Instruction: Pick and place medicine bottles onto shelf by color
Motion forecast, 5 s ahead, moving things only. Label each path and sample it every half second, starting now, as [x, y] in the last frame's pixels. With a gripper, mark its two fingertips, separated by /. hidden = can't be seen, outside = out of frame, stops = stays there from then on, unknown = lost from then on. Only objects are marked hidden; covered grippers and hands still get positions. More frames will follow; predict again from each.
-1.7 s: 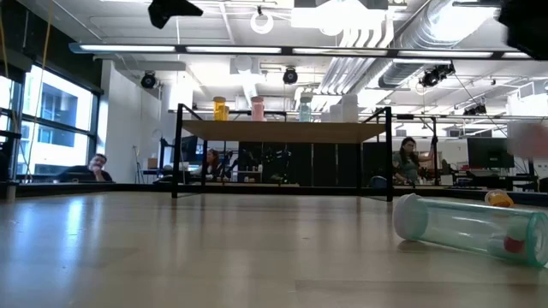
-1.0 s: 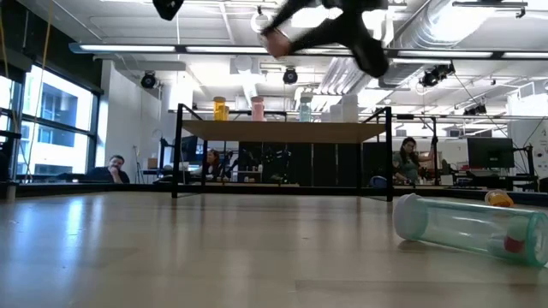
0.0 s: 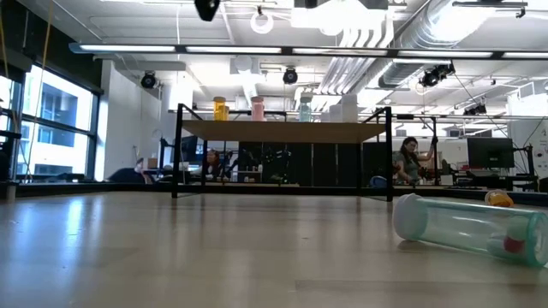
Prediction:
pink medicine bottle: hidden hidden hidden hidden hidden [281, 1] [255, 6] [232, 7] [233, 29] [234, 44] [237, 47]
robot's left gripper: outside outside outside outside outside outside [258, 11]/[260, 3] [234, 13]/[237, 7] [234, 34]/[237, 29] [239, 55]/[241, 51] [242, 53]/[244, 50]
robot's right gripper: outside outside outside outside outside outside/[279, 4] [284, 3]/[286, 21] outside outside [239, 13]/[242, 29] [235, 31]/[238, 46]

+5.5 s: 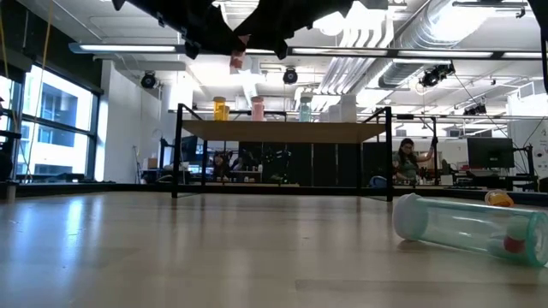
pink medicine bottle: [240, 50] [239, 50] [240, 51] [244, 54] [251, 63] [254, 74] [255, 87] [255, 101] [255, 102] stops
robot's left gripper: [243, 53]/[245, 50] [242, 54]/[245, 50] [241, 55]/[245, 48] [235, 55]/[241, 44] [217, 29]/[225, 18] [204, 25]/[212, 15] stops
robot's right gripper: [235, 34]/[237, 46] [236, 37]/[237, 44] [237, 39]/[239, 46] [246, 26]/[247, 34] [259, 19]/[261, 24] [248, 67]/[250, 72] [248, 84]/[251, 87] [249, 90]/[252, 94] [248, 95]/[251, 98] [249, 96]/[253, 100] [252, 100]/[257, 105]

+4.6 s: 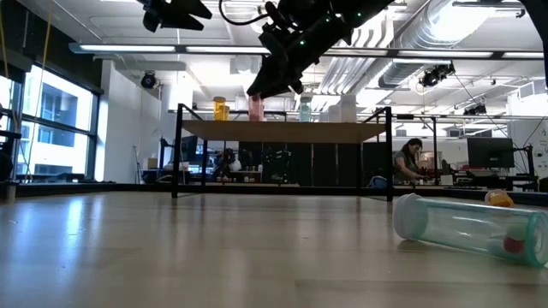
robot's left gripper: [204, 28]/[211, 19] [204, 28]/[211, 19] [204, 28]/[211, 19] [204, 28]/[211, 19] [204, 28]/[211, 19] [204, 28]/[211, 19] [204, 28]/[211, 19] [204, 27]/[211, 19] [201, 36]/[207, 28] stops
robot's right gripper: [250, 97]/[254, 100] [252, 100]/[257, 105] [252, 100]/[258, 105] [251, 99]/[258, 104] [251, 99]/[258, 104] [249, 91]/[256, 96] [252, 53]/[258, 60] [269, 23]/[277, 34] [293, 38]/[302, 51] [345, 87]/[356, 96] [434, 137]/[450, 137]

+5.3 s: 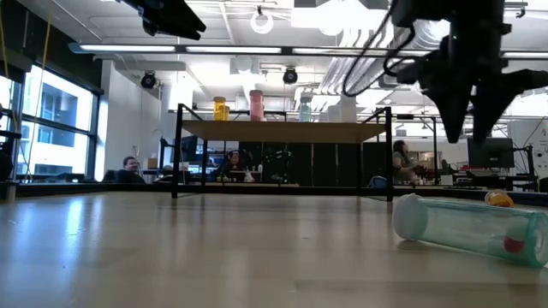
orange medicine bottle: [499, 200] [499, 200] [499, 200] [502, 201] [492, 197] [433, 169] [354, 98] [297, 55] [261, 38] [253, 44] [255, 47]
robot's left gripper: [200, 38]/[205, 31] [200, 38]/[205, 31] [200, 38]/[205, 31] [200, 38]/[205, 32] [200, 38]/[205, 32] [201, 39]/[204, 31] [201, 36]/[200, 20] [198, 42]/[197, 14] [205, 45]/[204, 14] [226, 50]/[229, 15] [240, 60]/[246, 26]
robot's right gripper: [451, 145]/[473, 146] [478, 165]/[506, 165] [484, 185]/[515, 187] [481, 204]/[514, 209] [494, 212]/[509, 214] [427, 182]/[438, 187] [338, 104]/[344, 112] [292, 39]/[295, 49] [263, 47]/[264, 56] [259, 52]/[260, 62] [260, 54]/[261, 63]

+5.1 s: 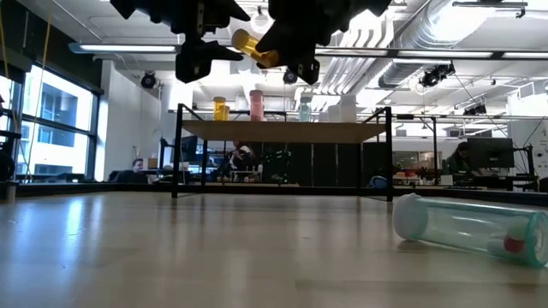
orange medicine bottle: [255, 48] [254, 50] [255, 53] [255, 51] [253, 55] [239, 65] [209, 70] [205, 60] [207, 70] [210, 88] [212, 97]
robot's left gripper: [241, 59]/[247, 24] [245, 67]/[252, 34] [248, 61]/[252, 40] [253, 53]/[255, 37] [250, 57]/[252, 41] [236, 71]/[239, 58] [207, 70]/[210, 62] [197, 53]/[200, 48] [210, 66]/[215, 61] [209, 87]/[214, 84] [210, 98]/[216, 96]
robot's right gripper: [260, 55]/[261, 65] [259, 55]/[260, 65] [259, 59]/[261, 68] [259, 58]/[261, 67] [264, 53]/[268, 75] [283, 28]/[288, 53] [291, 25]/[298, 47] [294, 43]/[304, 60] [301, 56]/[310, 69] [306, 62]/[315, 75] [306, 62]/[315, 75]

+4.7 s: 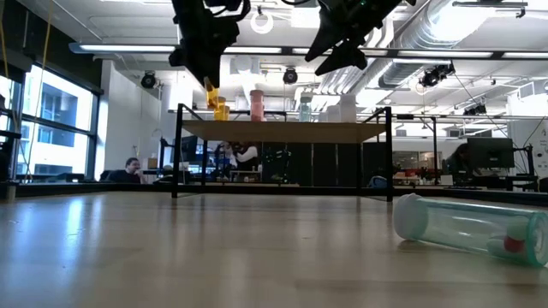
orange medicine bottle: [211, 93] [212, 99] [213, 104] stops
robot's left gripper: [209, 90]/[215, 88] [211, 101]/[216, 99] [211, 101]/[216, 99] [211, 103]/[217, 101] [212, 105]/[218, 104] [210, 107]/[219, 105] [216, 101]/[225, 98] [217, 63]/[225, 58] [195, 43]/[203, 37] [188, 52]/[193, 42] [179, 64]/[179, 50]
robot's right gripper: [306, 62]/[315, 75] [306, 63]/[315, 75] [306, 63]/[315, 75] [306, 63]/[316, 75] [306, 63]/[315, 75] [309, 65]/[318, 77] [309, 66]/[318, 78] [311, 68]/[320, 80] [320, 65]/[328, 81] [325, 48]/[339, 70] [365, 30]/[388, 56]

